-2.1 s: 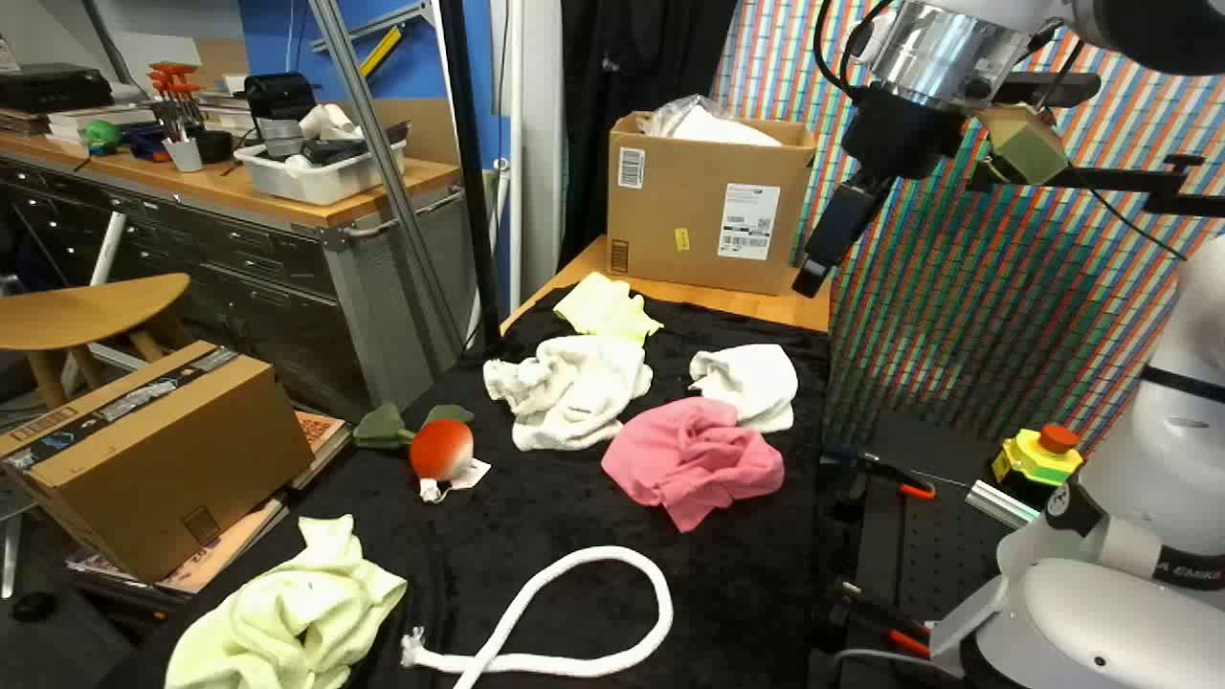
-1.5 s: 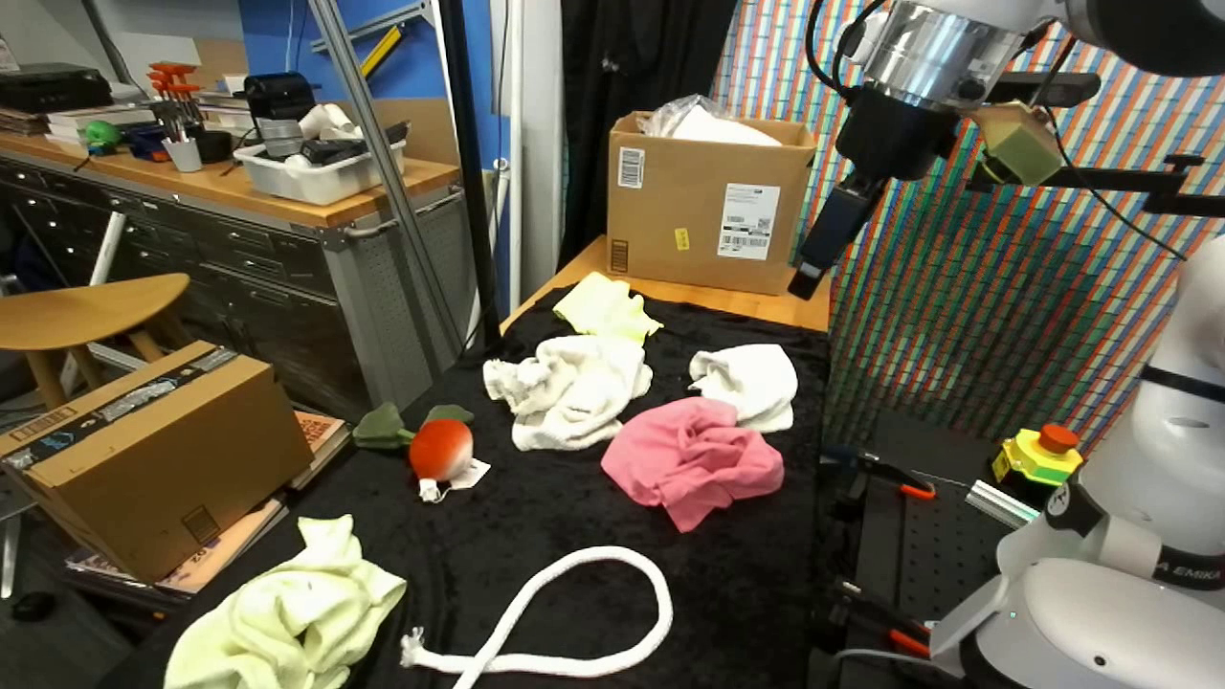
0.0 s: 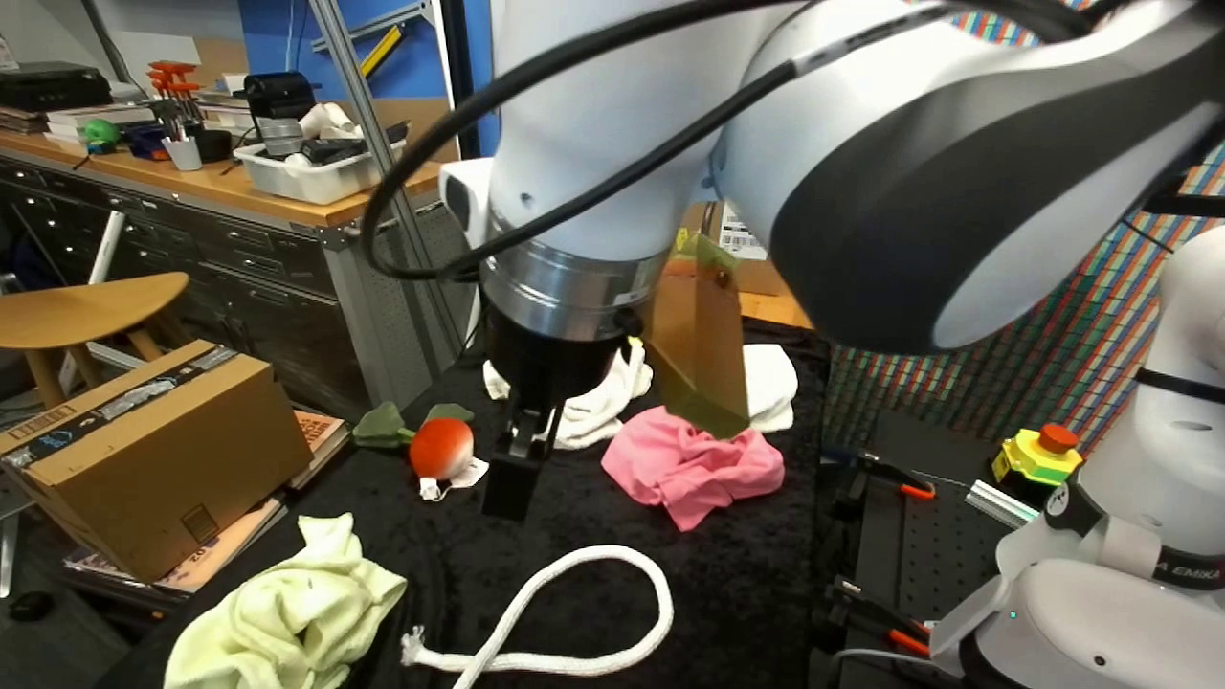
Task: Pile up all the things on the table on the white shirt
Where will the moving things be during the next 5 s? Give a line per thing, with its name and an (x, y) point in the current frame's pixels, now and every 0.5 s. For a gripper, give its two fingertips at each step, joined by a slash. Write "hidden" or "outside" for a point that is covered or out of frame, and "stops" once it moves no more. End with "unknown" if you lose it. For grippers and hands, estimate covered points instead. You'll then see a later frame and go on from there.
pale green towel: (287, 616) (287, 616) (287, 616) (287, 616) hidden hidden (287, 616) (286, 622) (285, 630) (296, 622) (384, 544)
gripper: (536, 406)/(509, 501) (422, 484)/(378, 594) (344, 563)/outside (303, 607)/outside (305, 625)/outside (298, 590)/outside (319, 571)/(254, 670) (322, 584)/(287, 640) (311, 601)/(305, 611) (323, 573)/(317, 583) (402, 472)/(397, 481)

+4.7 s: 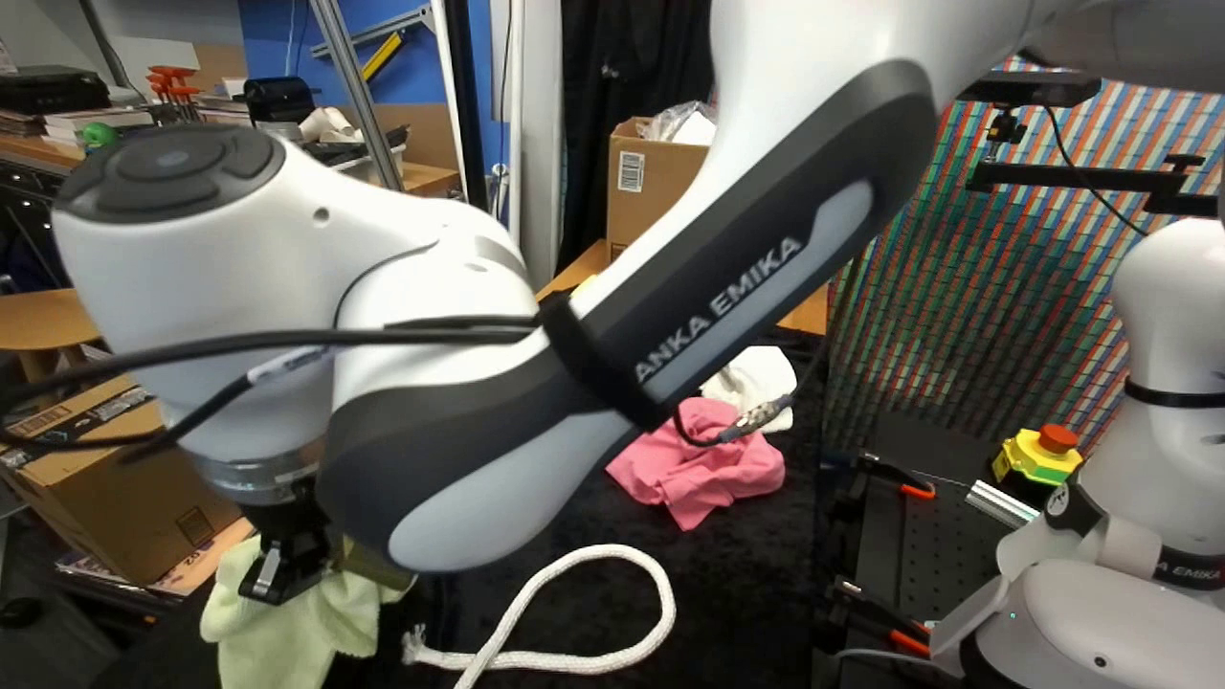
pale green towel: (302, 614) (424, 508) (508, 444) (588, 382) (647, 340) (646, 351) (645, 363) stops
gripper: (338, 548)/(333, 558) (446, 430)/(441, 437) (571, 313)/(565, 317) (659, 278)/(654, 280) (684, 292)/(679, 294) (694, 296)/(665, 311) (659, 302)/(618, 335) (571, 354)/(531, 401) (494, 395)/(447, 447) (457, 427)/(406, 478) (454, 440)/(404, 488)

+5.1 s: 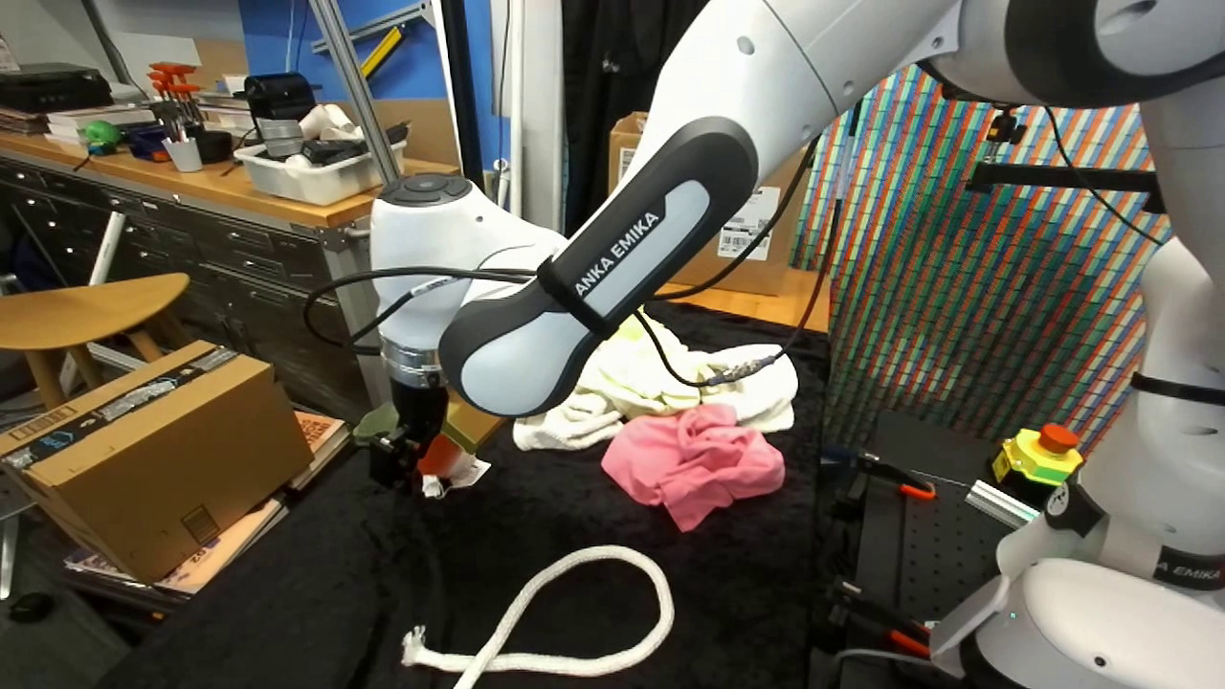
red plush radish with green leaves: (425, 442) (418, 439) (414, 439) (415, 439) (443, 437) (521, 412) (595, 386) (627, 385) stops
gripper: (456, 439)/(406, 487) (463, 422)/(416, 467) (457, 428)/(430, 453) (451, 437)/(444, 444) (479, 432)/(473, 437) (565, 395)/(561, 401) (654, 355)/(650, 360) (674, 365)/(669, 369) (682, 365)/(662, 381) (685, 336)/(640, 363) (674, 280)/(626, 299)

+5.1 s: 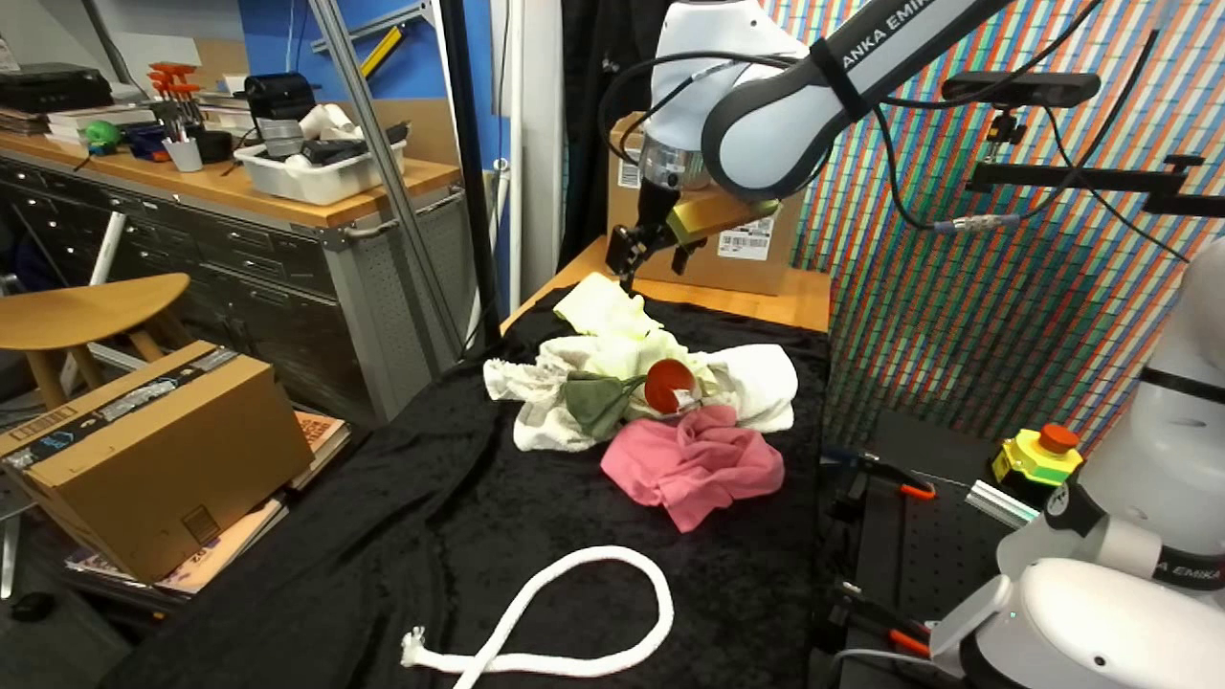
gripper: (674, 268)/(627, 286) (659, 227)/(619, 245) (622, 244)/(588, 266) (602, 267)/(572, 292) (592, 286)/(561, 307) (596, 304)/(566, 324) (589, 303)/(559, 323) (590, 296)/(560, 316) (601, 291)/(571, 310) (602, 290)/(573, 309) (591, 295)/(578, 303)

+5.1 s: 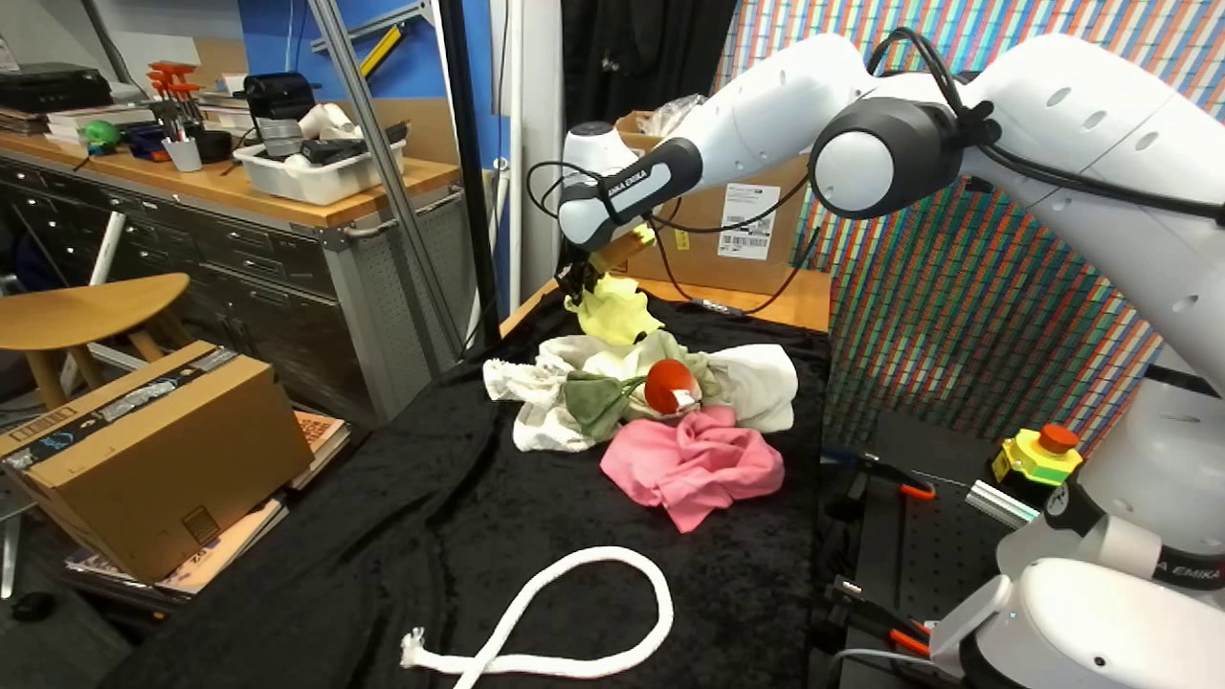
small yellow cloth: (612, 312) (612, 310) (613, 306) (615, 297) (632, 279) (658, 265) (652, 286) (624, 335) (593, 389) stops
gripper: (590, 296)/(579, 303) (586, 298)/(583, 300) (585, 288)/(582, 290) (586, 262)/(583, 264) (601, 237)/(599, 239) (622, 226)/(620, 229) (611, 246)/(610, 249) (616, 245)/(612, 264) (614, 246)/(605, 275) (600, 310)/(581, 347) (613, 385)/(587, 433)

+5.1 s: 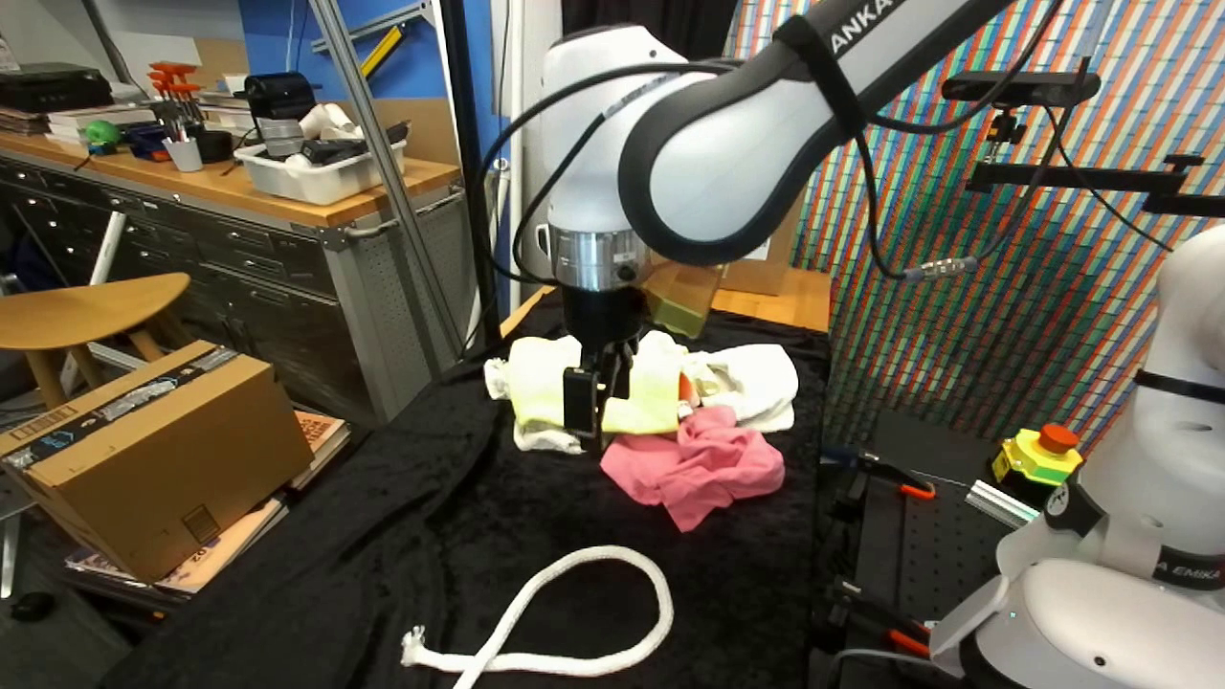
gripper: (618, 396)/(593, 445) (632, 476)/(621, 542) (584, 527)/(590, 611) (525, 566)/(548, 660) (488, 628)/outside (465, 672)/outside (451, 679)/outside outside outside (436, 635)/outside (432, 607)/outside

